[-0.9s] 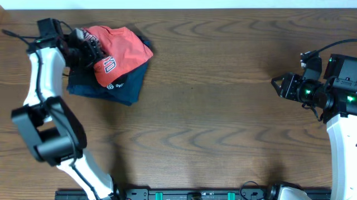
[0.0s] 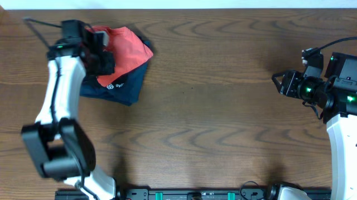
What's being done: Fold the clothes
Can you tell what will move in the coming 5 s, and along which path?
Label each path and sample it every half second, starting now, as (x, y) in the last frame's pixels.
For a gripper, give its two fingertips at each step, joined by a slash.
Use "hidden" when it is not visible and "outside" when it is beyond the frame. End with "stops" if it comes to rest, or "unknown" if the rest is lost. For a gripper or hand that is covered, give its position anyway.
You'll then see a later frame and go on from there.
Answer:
robot's left gripper: (113, 67)/(115, 67) (113, 84)/(121, 83) (69, 92)/(105, 92) (66, 94)/(103, 94) (66, 94)/(103, 94) (66, 94)/(103, 94) (66, 94)/(103, 94) (66, 94)/(103, 94) (60, 85)/(99, 86) (81, 94)/(116, 98) (95, 110)/(126, 114)
robot's right gripper: (273, 76)/(283, 79) (271, 68)/(282, 69) (269, 78)/(299, 68) (269, 84)/(300, 74) (270, 88)/(305, 78) (260, 118)/(293, 109) (251, 118)/(280, 109) stops

